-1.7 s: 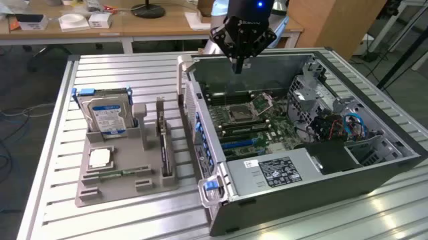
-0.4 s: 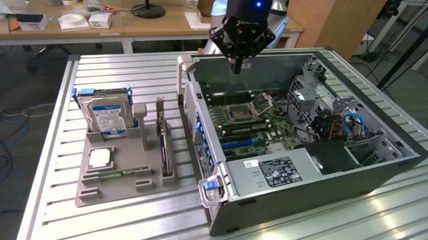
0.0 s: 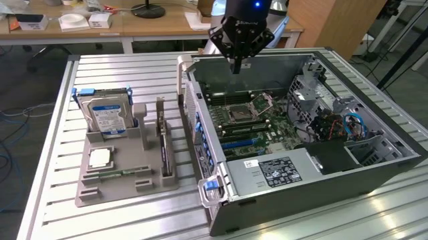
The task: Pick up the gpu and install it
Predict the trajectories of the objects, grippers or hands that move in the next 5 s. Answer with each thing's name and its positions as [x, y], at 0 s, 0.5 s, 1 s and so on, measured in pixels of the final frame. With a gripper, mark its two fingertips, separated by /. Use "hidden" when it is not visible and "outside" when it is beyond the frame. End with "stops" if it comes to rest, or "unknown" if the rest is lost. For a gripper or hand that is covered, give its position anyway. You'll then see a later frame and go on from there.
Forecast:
gripper: [234, 72]/[234, 72] [233, 72]/[232, 72] [231, 72]/[231, 72] [230, 72]/[230, 72] [229, 72]/[229, 72] [228, 72]/[228, 72] [227, 73]/[227, 73] [225, 73]/[225, 73] [224, 73]/[223, 73] stops

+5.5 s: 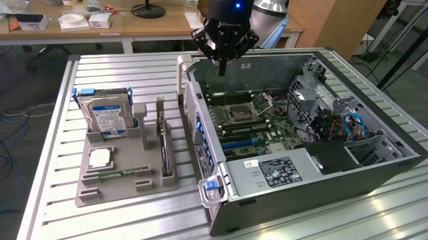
gripper: [220, 74]/[219, 74] [218, 74]/[218, 74] [217, 74]/[217, 74] [216, 74]/[216, 74] [214, 74]/[214, 74] [213, 75]/[213, 75] [212, 75]/[211, 75] [211, 75]/[210, 75] [209, 75]/[209, 75] stops

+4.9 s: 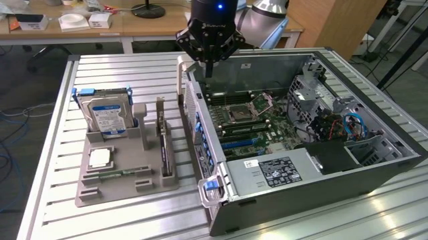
gripper: [207, 75]/[207, 75] [206, 76]/[205, 76] [205, 76]/[204, 76] [203, 76]/[203, 76] [202, 76]/[202, 76] [201, 76]/[201, 76] [199, 77]/[199, 77] [198, 77]/[198, 77] [197, 77]/[196, 77] stops

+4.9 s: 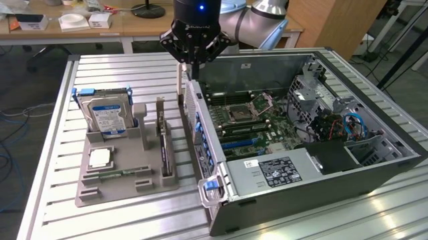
gripper: [194, 77]/[194, 77] [192, 77]/[192, 77] [191, 78]/[190, 78] [189, 78]/[189, 78] [188, 78]/[187, 78] [186, 78]/[186, 78] [185, 78]/[185, 78] [183, 79]/[183, 79] [182, 79]/[181, 79] [179, 79]/[179, 79] [177, 79]/[177, 79]

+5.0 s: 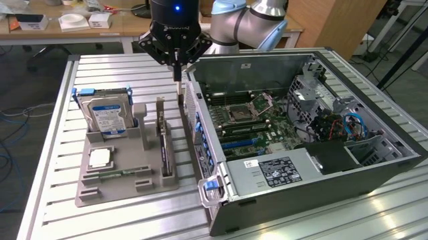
gripper: [177, 79]/[177, 79] [174, 80]/[174, 80] [171, 80]/[171, 80] [169, 80]/[168, 80] [166, 80]/[166, 80] [163, 81]/[163, 81] [161, 81]/[161, 81] stops

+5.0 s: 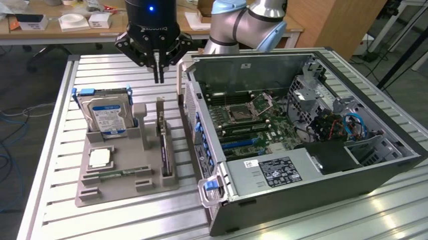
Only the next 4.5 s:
gripper: [159, 81]/[159, 81] [164, 81]/[154, 81] [168, 80]/[149, 81] [170, 80]/[148, 81] [170, 80]/[148, 81] [170, 80]/[148, 81] [170, 81]/[148, 82] stops

